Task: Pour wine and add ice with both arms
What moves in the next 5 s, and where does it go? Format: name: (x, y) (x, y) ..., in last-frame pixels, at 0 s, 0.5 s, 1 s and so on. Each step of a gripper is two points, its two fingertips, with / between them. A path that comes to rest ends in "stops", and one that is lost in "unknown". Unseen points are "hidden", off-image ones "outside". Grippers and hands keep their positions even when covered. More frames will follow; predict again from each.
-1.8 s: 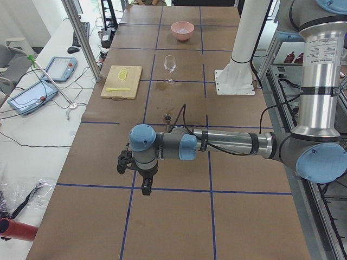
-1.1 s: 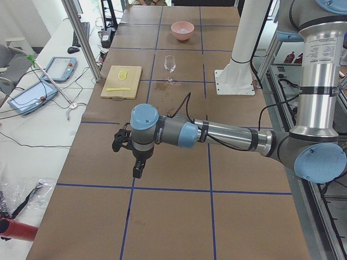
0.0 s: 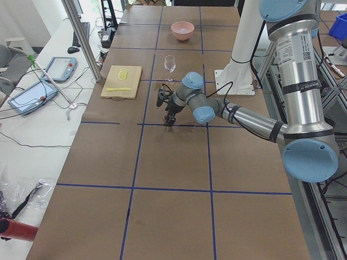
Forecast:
robot's left gripper: (166, 125)/(167, 111) (178, 121)/(177, 108) (181, 123)/(180, 112) (173, 125)/(171, 113) (168, 129)/(166, 119) (167, 130)/(166, 120) (167, 129)/(165, 120) (166, 128)/(165, 122) stops

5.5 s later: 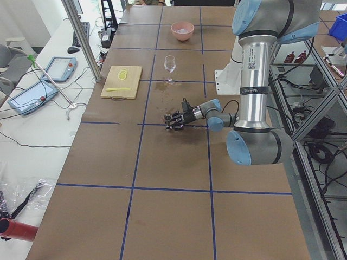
steel jigger: (168, 122) (168, 122) (168, 122) (168, 116) (167, 111) (165, 101) (162, 88) (158, 74) (158, 69) (159, 64) (159, 61)
robot's left gripper: (166, 128)/(165, 123) (166, 127)/(166, 123) (166, 127)/(165, 123) (166, 126)/(165, 123) (165, 118)/(165, 116) (163, 104)/(163, 101) (158, 89)/(158, 87) (155, 77)/(156, 75) (156, 70)/(156, 68) (156, 68)/(157, 66) (156, 64)/(157, 63)

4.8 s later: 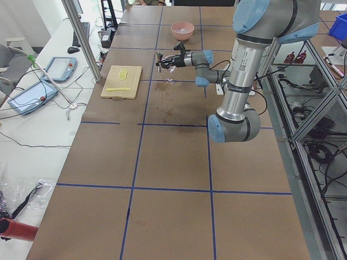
steel jigger: (159, 62) (159, 61) (160, 60) (162, 59) (164, 60) stops
robot's left gripper: (156, 65)/(157, 64) (156, 63)/(158, 62) (157, 62)/(159, 61) (158, 61)/(160, 60) (161, 61)/(163, 61) (162, 61)/(164, 61) (162, 60)/(164, 60) stops
robot's right gripper: (171, 4)/(173, 1) (172, 9)/(174, 6) (173, 14)/(176, 10) stops

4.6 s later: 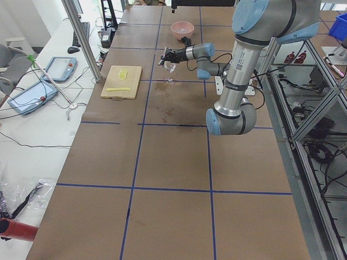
steel jigger: (164, 57) (163, 57) (163, 57) (162, 57) (163, 57) (163, 56) (163, 57) (163, 57) (163, 59) (164, 63) (164, 67)
robot's left gripper: (161, 58)/(163, 60) (160, 57)/(162, 59) (159, 57)/(161, 59) (159, 57)/(160, 59) (159, 57)/(160, 59) (160, 57)/(161, 59) (161, 55)/(162, 56) (160, 55)/(161, 55) (160, 59)/(161, 58) (160, 64)/(161, 63) (161, 70)/(162, 68)
robot's right gripper: (173, 14)/(175, 10) (173, 14)/(175, 10) (173, 14)/(176, 10) (173, 14)/(176, 11) (173, 14)/(176, 11) (173, 14)/(175, 10) (173, 14)/(175, 10) (173, 15)/(174, 11) (176, 21)/(177, 16) (178, 26)/(180, 21) (180, 29)/(181, 24)

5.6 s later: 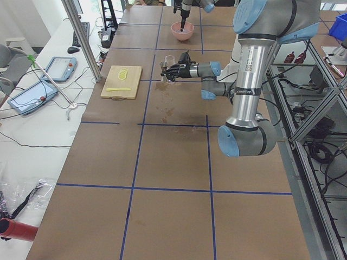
steel jigger: (164, 72) (164, 72) (164, 73) (164, 75) (164, 90) (166, 102) (169, 109) (172, 116) (174, 119) stops
clear ice cube: (182, 30) (182, 31) (182, 30) (181, 29) (180, 25) (180, 22) (180, 22) (180, 21) (179, 21) stops
robot's left gripper: (161, 75)/(162, 73) (161, 76)/(162, 73) (161, 76)/(162, 73) (161, 78)/(162, 75) (162, 93)/(163, 91) (163, 109)/(164, 107) (166, 119)/(166, 116) (169, 121)/(169, 118) (172, 122)/(172, 119) stops
robot's right gripper: (181, 32)/(182, 27) (182, 33)/(182, 30) (182, 33)/(182, 32) (181, 31)/(181, 29) (180, 26)/(181, 25) (180, 23)/(180, 23) (179, 23)/(180, 22) (179, 23)/(180, 22) (179, 22)/(179, 22) (177, 23)/(177, 23) (176, 23)/(175, 23)

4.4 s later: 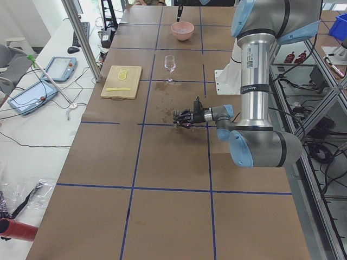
clear ice cube: (178, 21) (177, 21) (176, 21) (175, 21) (174, 21) (173, 20) (172, 20) (171, 20) (171, 25) (171, 32) (171, 40)
robot's left gripper: (173, 122)/(174, 119) (174, 122)/(174, 119) (174, 122)/(174, 120) (174, 123)/(174, 121) (174, 124)/(175, 120) (176, 126)/(177, 115) (179, 124)/(180, 113) (184, 128)/(186, 117) (193, 124)/(195, 112) (198, 120)/(201, 109) (197, 118)/(201, 108)
robot's right gripper: (178, 23)/(178, 22) (176, 23)/(176, 23) (174, 23)/(174, 23) (174, 23)/(174, 22) (173, 22)/(174, 22) (172, 21)/(172, 21) (172, 21)/(172, 21) (171, 21)/(171, 21) (169, 21)/(169, 22) (168, 30)/(169, 30) (170, 41)/(171, 41)

